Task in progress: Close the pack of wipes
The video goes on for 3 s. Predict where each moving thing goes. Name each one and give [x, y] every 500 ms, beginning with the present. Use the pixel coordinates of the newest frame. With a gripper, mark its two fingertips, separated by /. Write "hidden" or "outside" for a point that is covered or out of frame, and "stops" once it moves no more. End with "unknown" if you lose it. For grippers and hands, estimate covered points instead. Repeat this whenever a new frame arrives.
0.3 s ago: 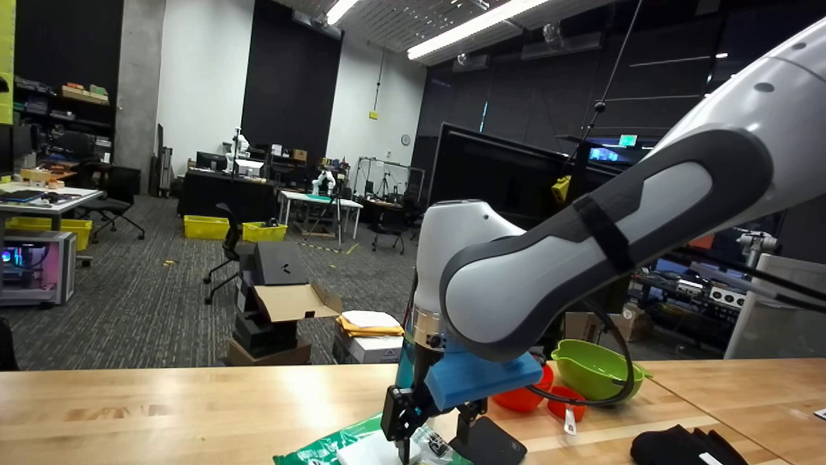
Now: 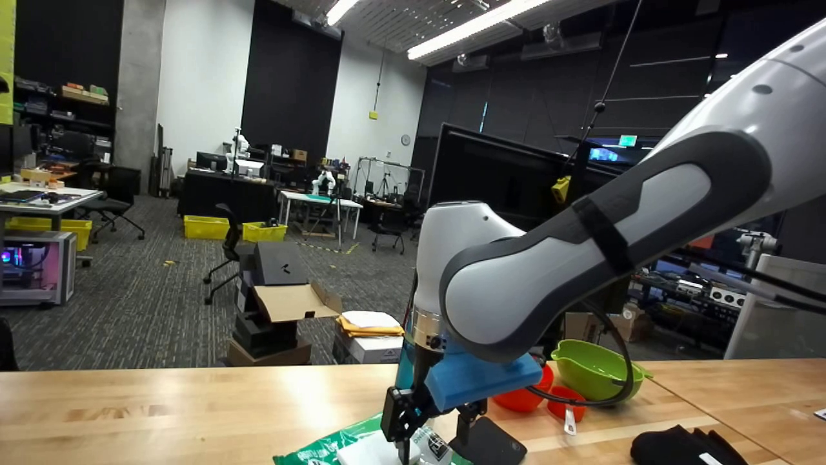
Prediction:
gripper: [459, 442]/[405, 460] [455, 437]/[401, 455] [446, 424]/[391, 441] [447, 413]/[389, 429] [453, 416]/[389, 430] [506, 423]/[437, 439] [605, 458]/outside

